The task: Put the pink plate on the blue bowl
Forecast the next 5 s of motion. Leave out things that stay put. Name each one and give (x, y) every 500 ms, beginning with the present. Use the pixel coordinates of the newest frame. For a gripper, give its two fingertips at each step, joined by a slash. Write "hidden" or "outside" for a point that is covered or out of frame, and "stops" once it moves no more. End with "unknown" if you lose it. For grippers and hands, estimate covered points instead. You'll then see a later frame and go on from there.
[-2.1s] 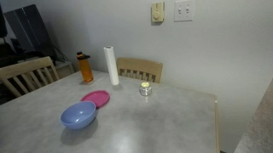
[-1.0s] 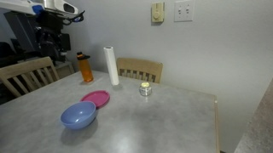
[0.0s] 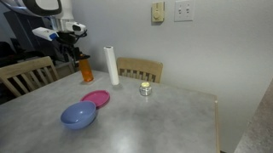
pink plate: (96, 99) (96, 99) (96, 99) (96, 99) (96, 99) (96, 99) (97, 99) (96, 95) (86, 83) (77, 75) (81, 80)
gripper: (77, 66)/(68, 62) (79, 80)/(75, 75) (88, 90)/(85, 84) (94, 94)/(91, 89) (95, 94)/(93, 90) (96, 96)/(94, 91) (96, 94)/(96, 92) (96, 91)/(95, 90) (81, 76)/(80, 75) (72, 69)/(71, 68) (78, 71)/(78, 70)

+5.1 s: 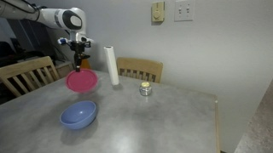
pink plate: (81, 81) (79, 83) (78, 81) (71, 86) (65, 96) (59, 108) (65, 108) (74, 104) (75, 103) (73, 102) (70, 103)
gripper: (78, 72)/(78, 71) (76, 74)/(76, 73) (73, 71)/(73, 71) (66, 73)/(65, 73) (60, 83)/(59, 82) (57, 92)/(57, 91) (63, 93)/(63, 93) (71, 90)/(70, 89) (72, 90)/(72, 90) (70, 89)/(70, 89) (68, 89)/(67, 88)

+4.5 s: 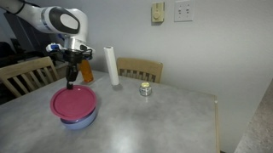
pink plate: (73, 102) (70, 103) (72, 106) (74, 107) (77, 105) (80, 104) (82, 104) (83, 102) stops
blue bowl: (78, 115) (78, 115) (78, 115) (79, 114) (81, 113) (84, 111) (86, 110) (87, 108) (87, 108) (87, 110) (87, 110)
gripper: (70, 89)/(70, 88) (68, 89)/(67, 89) (68, 93)/(68, 93) (71, 95)/(71, 94) (73, 94)/(73, 94) (75, 94)/(74, 93) (76, 94)/(75, 94) (78, 93)/(77, 93) (79, 96)/(78, 95) (80, 96)/(79, 96) (80, 90)/(78, 87)

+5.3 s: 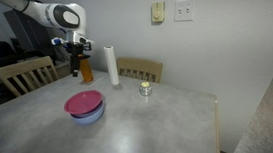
gripper: (76, 77)/(73, 74) (80, 75)/(78, 73) (83, 85)/(83, 85) (80, 91)/(80, 91) (77, 96)/(77, 96) (75, 96)/(75, 96) (74, 96)/(74, 96) (74, 97)/(74, 97) (75, 98)/(75, 98) (76, 97)/(76, 97) (76, 77)/(76, 77)

